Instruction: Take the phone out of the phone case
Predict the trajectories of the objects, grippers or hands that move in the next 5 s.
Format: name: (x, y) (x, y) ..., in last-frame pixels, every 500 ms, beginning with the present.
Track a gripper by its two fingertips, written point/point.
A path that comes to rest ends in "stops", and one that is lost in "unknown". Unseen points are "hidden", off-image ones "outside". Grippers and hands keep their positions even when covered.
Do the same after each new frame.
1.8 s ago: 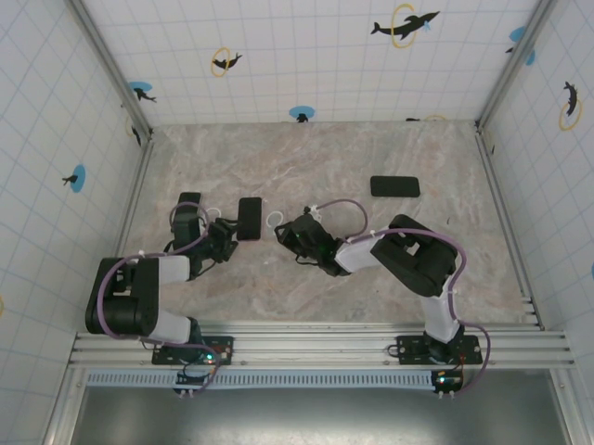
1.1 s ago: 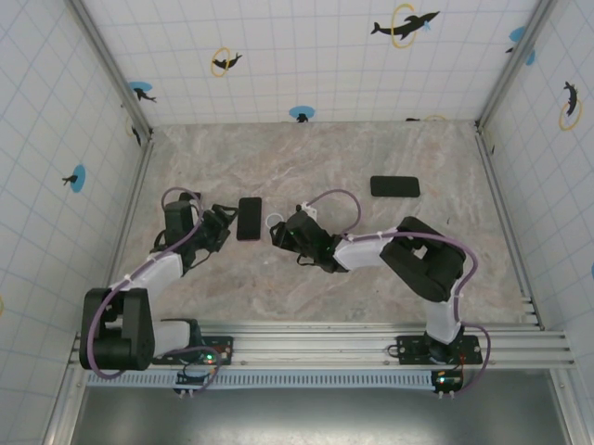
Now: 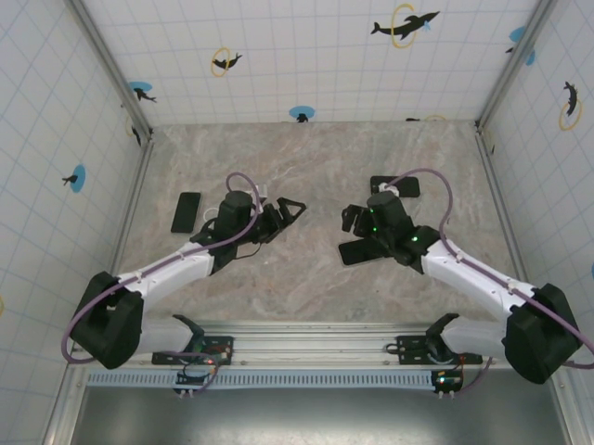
black smartphone: (363, 250) (363, 250) (363, 250) (363, 250) (363, 251) (362, 252) (363, 251) (361, 244) (344, 226) (334, 215) (331, 212)
clear phone case with white ring: (363, 250) (363, 250) (363, 250) (363, 250) (363, 251) (362, 252) (363, 251) (361, 244) (344, 226) (334, 215) (331, 212)
robot's left gripper: (286, 222)/(304, 207) (282, 226)/(302, 213) (281, 227)/(302, 214) (282, 231)/(302, 218) (281, 235)/(302, 222) (282, 236)/(303, 224) (283, 237)/(304, 225) (284, 229)/(305, 218) (285, 218)/(306, 206) (309, 197)/(328, 194) (322, 203)/(328, 203)
robot's right gripper: (344, 212)/(375, 219) (357, 236)/(384, 255) (359, 236)/(381, 261) (362, 238)/(381, 264) (361, 238)/(378, 264) (354, 243)/(370, 265) (356, 244)/(370, 263) (350, 237)/(370, 252) (331, 229)/(356, 230) (322, 221)/(345, 212) (318, 222)/(340, 212)

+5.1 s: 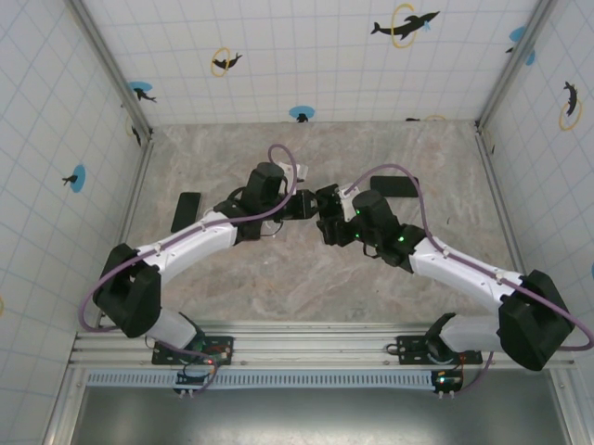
black smartphone: (330, 212) (331, 207) (335, 187) (341, 171) (342, 172) (343, 168) (346, 167) (339, 179) (329, 194) (319, 210) (315, 212)
clear phone case with white ring: (330, 212) (331, 207) (335, 187) (341, 171) (342, 172) (343, 168) (346, 167) (339, 179) (329, 194) (319, 210) (315, 212)
robot's left gripper: (323, 204)/(326, 203) (325, 199)/(326, 199) (315, 177)/(317, 176) (326, 168)/(328, 167) (325, 172)/(326, 171) (326, 169)/(326, 167) (318, 176)/(325, 164) (298, 165)/(323, 167) (311, 168)/(326, 185) (319, 193)/(323, 203) (327, 197)/(328, 201)
robot's right gripper: (318, 223)/(340, 212) (318, 221)/(343, 208) (335, 210)/(359, 208) (347, 194)/(351, 201) (345, 181)/(345, 184) (346, 177)/(345, 178) (347, 176)/(347, 177) (343, 188)/(345, 187) (331, 202)/(332, 199) (326, 213)/(328, 210) (322, 214)/(322, 211)

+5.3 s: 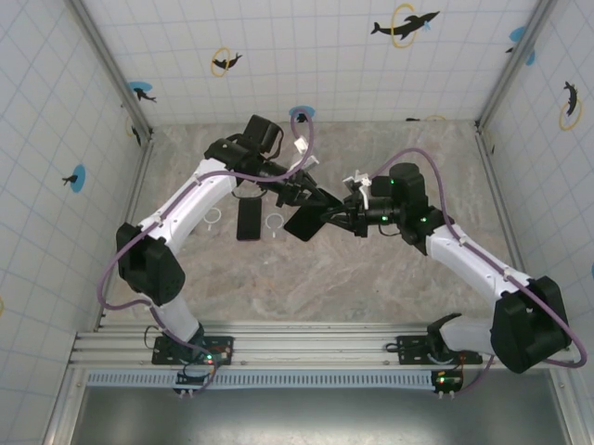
black smartphone: (313, 214) (315, 212) (316, 210) (329, 198) (340, 187) (341, 183) (340, 182) (339, 182) (336, 184) (328, 187) (328, 195)
clear phone case with white ring: (313, 214) (315, 212) (316, 210) (329, 198) (340, 187) (341, 183) (340, 182) (339, 182) (336, 184) (328, 187) (328, 195)
robot's left gripper: (327, 201)/(327, 204) (327, 198)/(327, 200) (324, 192)/(324, 193) (327, 174)/(328, 174) (331, 167)/(332, 166) (330, 165)/(331, 164) (330, 164)/(331, 163) (330, 164)/(330, 163) (330, 165)/(330, 163) (324, 166)/(325, 166) (331, 174)/(331, 175)
robot's right gripper: (321, 216)/(322, 214) (320, 216)/(321, 211) (329, 218)/(335, 206) (351, 220)/(358, 215) (347, 221)/(349, 219) (342, 215)/(342, 214) (341, 217)/(341, 216) (341, 216)/(341, 215) (337, 219)/(338, 218) (341, 227)/(348, 217) (335, 233)/(337, 225)

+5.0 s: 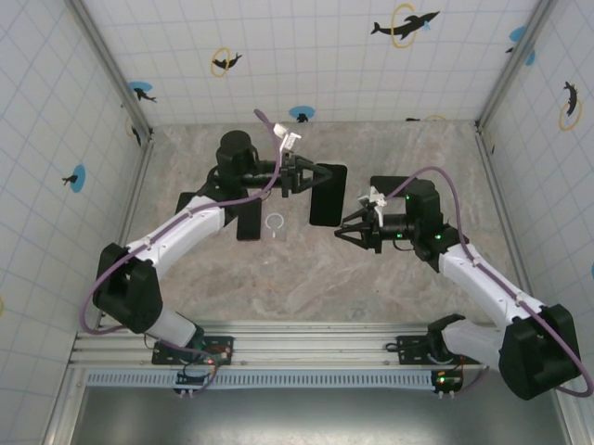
black smartphone: (328, 195) (329, 197) (329, 194) (329, 192) (331, 190) (333, 189) (334, 187) (334, 185) (333, 182) (335, 183) (342, 178)
clear phone case with white ring: (328, 195) (329, 197) (329, 194) (329, 192) (331, 190) (333, 189) (334, 187) (334, 185) (333, 183) (335, 185) (342, 180)
robot's left gripper: (331, 174)/(331, 175) (332, 177)/(332, 178) (332, 176)/(332, 177) (334, 173)/(334, 174) (338, 173)/(337, 174) (337, 164)/(338, 165) (339, 169)/(339, 169) (330, 164)/(330, 163) (327, 160)/(327, 159) (322, 165)/(324, 158) (322, 181)/(325, 172)
robot's right gripper: (335, 233)/(337, 225) (333, 233)/(334, 228) (333, 230)/(333, 227) (333, 224)/(334, 221) (334, 214)/(335, 211) (335, 215)/(338, 207) (339, 203)/(342, 196) (343, 198)/(345, 196) (344, 196)/(344, 196) (346, 197)/(346, 197) (352, 190)/(352, 191)

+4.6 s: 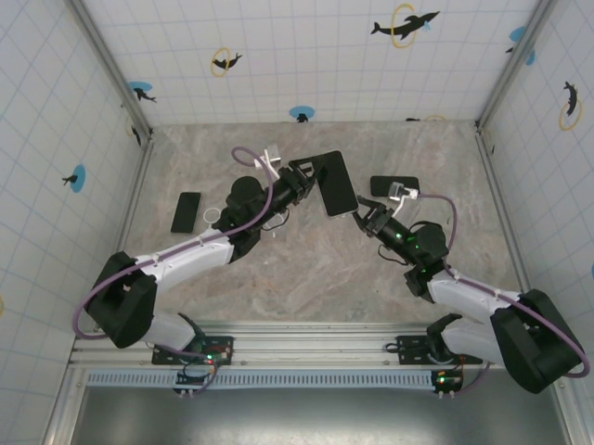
black smartphone: (335, 184) (344, 176) (345, 174) (346, 171) (346, 170) (346, 170) (347, 170) (346, 171) (321, 185) (309, 205) (309, 212)
clear phone case with white ring: (335, 185) (344, 179) (345, 176) (346, 174) (346, 172) (346, 172) (347, 172) (356, 175) (360, 182) (361, 192) (360, 198)
robot's left gripper: (322, 167)/(324, 158) (325, 189)/(329, 180) (342, 203)/(345, 193) (345, 201)/(348, 192) (347, 202)/(349, 193) (346, 198)/(348, 190) (350, 188)/(350, 186) (350, 192)/(350, 190) (325, 201)/(325, 200) (308, 223)/(308, 222) (312, 224)/(312, 222)
robot's right gripper: (347, 196)/(346, 197) (354, 189)/(353, 190) (354, 185)/(354, 186) (354, 185)/(354, 186) (354, 184)/(354, 185) (353, 185)/(353, 186) (353, 186)/(353, 187) (358, 189)/(359, 190) (366, 192)/(366, 193) (367, 203)/(368, 205) (366, 210)/(367, 211)

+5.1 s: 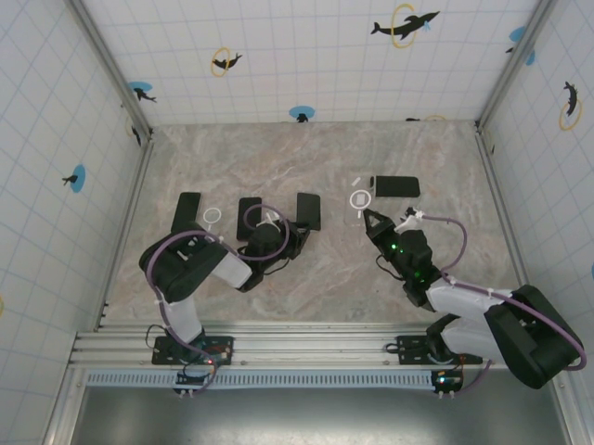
clear phone case with white ring: (360, 199) (360, 202) (359, 204) (358, 205) (356, 212) (344, 220) (340, 221) (335, 222) stops
robot's left gripper: (311, 225)/(312, 223) (311, 229)/(311, 226) (312, 237)/(315, 223) (306, 243)/(312, 226) (301, 247)/(307, 228) (301, 245)/(308, 227) (289, 234)/(301, 216) (277, 230)/(290, 211) (275, 231)/(290, 212) (284, 229)/(301, 210) (287, 228)/(303, 209)
robot's right gripper: (366, 210)/(367, 212) (366, 211)/(366, 212) (366, 213)/(367, 215) (365, 215)/(365, 216) (362, 221)/(363, 222) (350, 226)/(351, 228) (340, 228)/(342, 229) (333, 227)/(339, 232) (333, 224)/(348, 230) (363, 206)/(385, 208) (380, 198)/(405, 190)

